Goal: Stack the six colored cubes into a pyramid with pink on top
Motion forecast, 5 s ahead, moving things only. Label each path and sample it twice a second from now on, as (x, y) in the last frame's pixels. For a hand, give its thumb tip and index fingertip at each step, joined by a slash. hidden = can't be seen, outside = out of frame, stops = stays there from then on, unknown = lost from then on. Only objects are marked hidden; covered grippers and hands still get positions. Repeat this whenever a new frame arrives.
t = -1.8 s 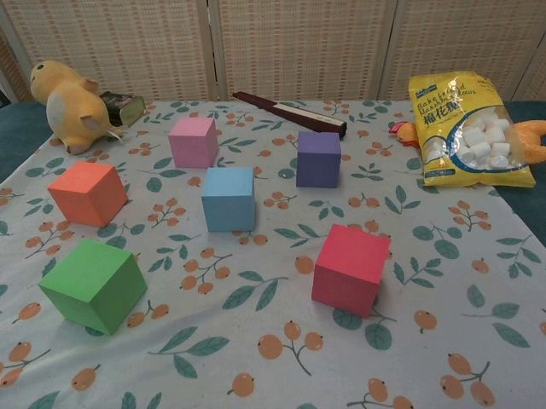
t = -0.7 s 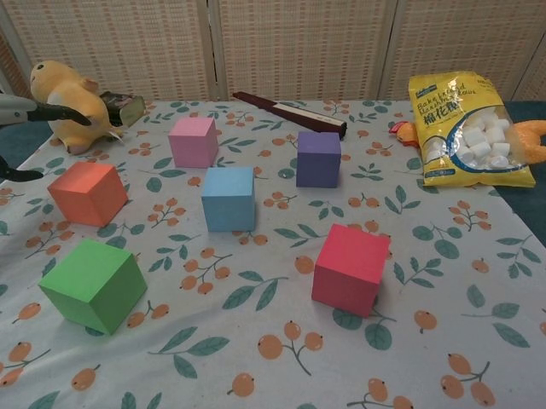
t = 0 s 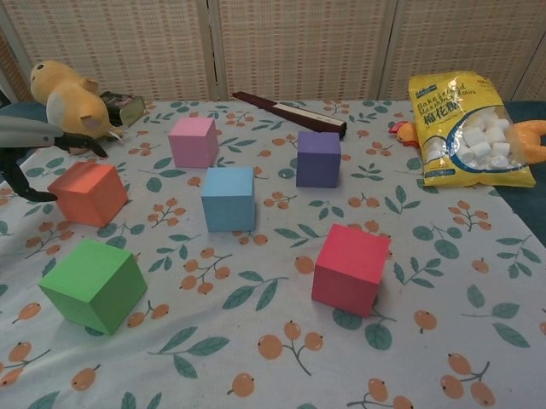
orange cube: (88, 193) (90, 193) (130, 187) (165, 191) (179, 191) (180, 193) (183, 195) (188, 195) stops
left robot hand: (56, 199)/(106, 157) (72, 201)/(106, 164) (112, 196)/(143, 158) (149, 201)/(177, 161) (167, 200)/(193, 162) (168, 202)/(194, 164) (170, 204)/(197, 165) (175, 204)/(202, 166) (176, 205)/(203, 166) (175, 209)/(209, 163) (175, 213)/(211, 165)

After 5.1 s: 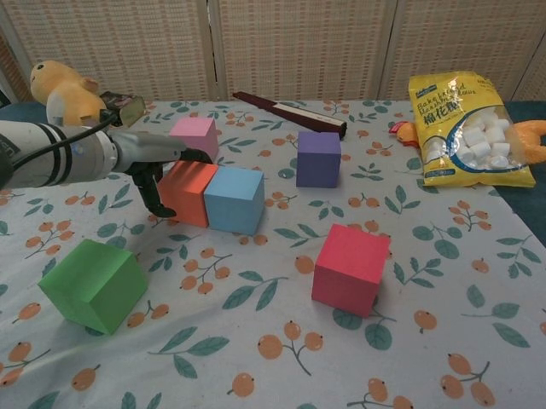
left robot hand: (175, 214)/(212, 165) (176, 197)/(209, 153) (187, 158)/(207, 137) (210, 132)/(209, 146) (207, 147)/(206, 160) (202, 151)/(202, 161) (194, 143)/(197, 148) (156, 172)/(187, 141) (167, 199)/(210, 152) (182, 202)/(226, 152) (193, 201)/(236, 151)

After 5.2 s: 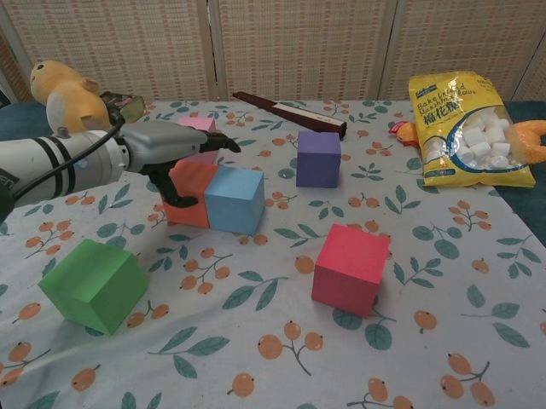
red cube: (351, 270) (351, 270) (351, 270) (351, 270) (351, 270) (351, 270) (352, 261) (357, 237) (338, 209) (313, 203) (304, 203)
left robot hand: (197, 201)/(240, 151) (193, 204)/(237, 154) (128, 164)/(162, 107) (26, 160)/(64, 101) (0, 164)/(34, 103) (0, 162)/(22, 100) (0, 162)/(18, 99) (0, 162)/(16, 99) (0, 162)/(12, 96) stops
right robot hand: outside outside outside (544, 243)/(503, 152) (466, 281)/(366, 196) (415, 286)/(310, 222) (395, 279)/(307, 224) (385, 248)/(329, 202) (357, 221)/(327, 175) (326, 215)/(305, 154) (315, 215)/(293, 145)

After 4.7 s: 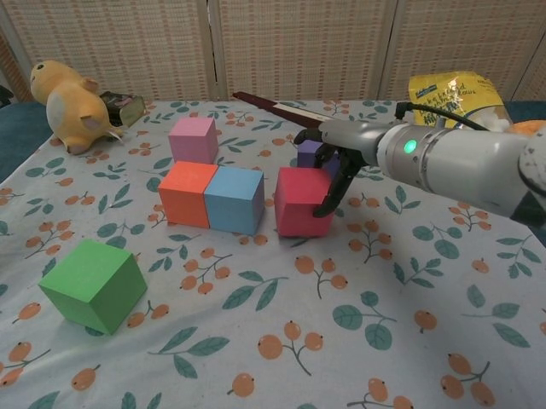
orange cube: (189, 194) (189, 194) (189, 194) (189, 194) (189, 194) (188, 194) (180, 195) stops
light blue cube: (235, 200) (235, 200) (235, 200) (235, 200) (235, 200) (233, 200) (224, 199) stops
red cube: (304, 202) (304, 204) (300, 205) (292, 204) (288, 204) (283, 204) (275, 202) stops
left robot hand: (0, 162)/(12, 95) (0, 162)/(12, 95) (0, 161)/(11, 94) (0, 160)/(10, 93) (0, 159)/(9, 92) (0, 159)/(6, 92) outside outside outside (0, 156)/(4, 87) (0, 156)/(6, 88)
right robot hand: (314, 214)/(294, 142) (315, 215)/(293, 147) (310, 216)/(289, 151) (299, 214)/(285, 154) (295, 215)/(284, 153) (289, 214)/(280, 151) (280, 211)/(271, 147) (278, 215)/(270, 144) (278, 215)/(268, 145) (279, 209)/(267, 138) (299, 199)/(280, 124)

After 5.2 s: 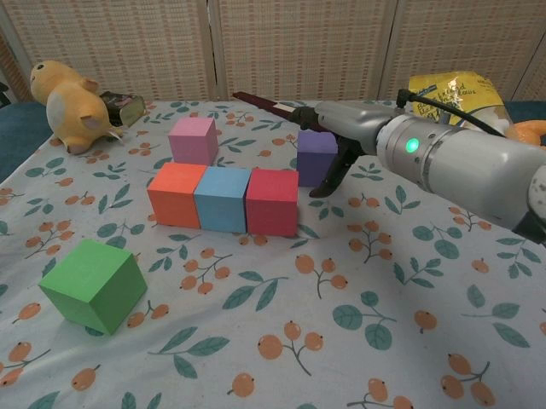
green cube: (94, 285) (94, 285) (94, 285) (94, 285) (94, 285) (94, 285) (94, 285) (102, 274) (133, 175) (177, 137) (186, 143)
left robot hand: (0, 157)/(8, 89) outside outside outside (2, 235)/(80, 180) (16, 268)/(102, 207) (44, 297)/(128, 233) (68, 290)/(134, 232) (104, 188)/(156, 132) (153, 143)/(198, 98) (165, 149)/(206, 109)
right robot hand: (311, 194)/(289, 118) (295, 203)/(274, 131) (294, 202)/(272, 130) (327, 170)/(301, 91) (453, 122)/(422, 45) outside outside outside outside outside outside

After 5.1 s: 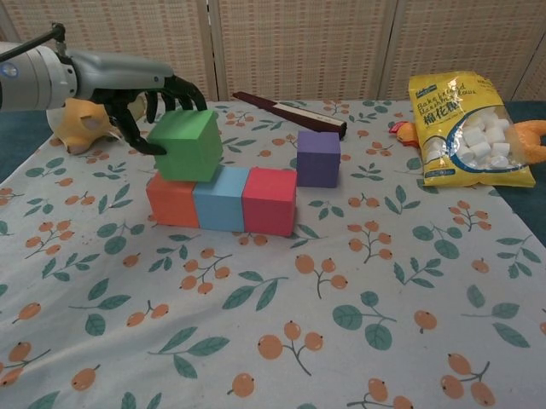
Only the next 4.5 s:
green cube: (186, 146) (191, 152) (188, 157) (186, 159) (187, 157) (188, 157) (189, 156) (190, 152) (185, 146) (188, 150)
left robot hand: (165, 152)/(206, 112) (171, 157)/(212, 117) (168, 162)/(209, 123) (165, 164)/(209, 123) (165, 161)/(213, 116) (166, 160)/(216, 113) (178, 162)/(224, 121) (185, 155)/(220, 123) (183, 148)/(214, 114) (189, 153)/(217, 117)

